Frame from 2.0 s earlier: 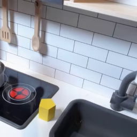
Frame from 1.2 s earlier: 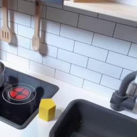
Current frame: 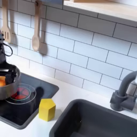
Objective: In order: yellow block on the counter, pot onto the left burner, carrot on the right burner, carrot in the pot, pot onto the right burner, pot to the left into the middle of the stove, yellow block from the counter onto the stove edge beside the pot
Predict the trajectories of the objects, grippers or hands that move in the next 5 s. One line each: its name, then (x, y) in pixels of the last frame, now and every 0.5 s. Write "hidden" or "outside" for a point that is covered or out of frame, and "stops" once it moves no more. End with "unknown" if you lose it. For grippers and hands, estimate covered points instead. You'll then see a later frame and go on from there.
steel pot: (7, 82) (11, 86) (15, 91) (16, 91) (16, 91) (16, 91) (16, 91) (16, 91) (15, 95) (14, 97) (14, 99)
orange toy carrot: (1, 82) (10, 87) (17, 91) (17, 91) (18, 91) (17, 91) (18, 91) (17, 91) (16, 95) (11, 97) (7, 99)
gripper: (1, 81) (11, 86) (18, 89) (19, 85) (18, 76) (20, 74) (27, 81) (33, 91) (41, 96) (43, 89) (33, 72)

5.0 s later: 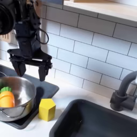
steel pot: (14, 99) (14, 99) (14, 99) (14, 99) (14, 97) (13, 92) (12, 87) (11, 85) (10, 83) stops
orange toy carrot: (7, 99) (14, 98) (15, 98) (12, 98) (10, 97) (9, 92) (7, 86) (6, 84) (5, 83) (6, 82) (8, 82)
gripper: (33, 72) (24, 78) (14, 82) (8, 90) (7, 94) (6, 84) (7, 76) (5, 71) (6, 74) (9, 71) (11, 67)

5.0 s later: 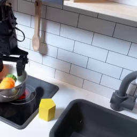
yellow pentagonal block: (47, 110) (47, 110) (47, 110) (47, 110) (47, 110) (47, 110) (47, 110) (47, 110) (47, 110) (47, 109) (48, 107)
gripper: (11, 67) (19, 73) (31, 81) (43, 90) (44, 95) (45, 99) (46, 102) (46, 105) (44, 110) (41, 115) (41, 115)

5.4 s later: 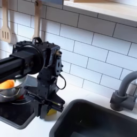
yellow pentagonal block: (49, 105) (50, 104) (50, 104) (52, 103) (52, 103) (52, 103) (51, 103) (52, 103) (52, 103) (45, 95) (41, 91)
gripper: (42, 112) (42, 109) (48, 99) (50, 100) (50, 100) (50, 101) (50, 103) (51, 103) (51, 102) (39, 97) (41, 88)

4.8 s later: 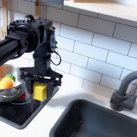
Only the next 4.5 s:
yellow pentagonal block: (41, 90) (40, 92) (38, 96) (37, 98) stops
gripper: (41, 90) (40, 90) (38, 96) (37, 98) (34, 99) (40, 90) (44, 87) (47, 87) (33, 96) (6, 101)

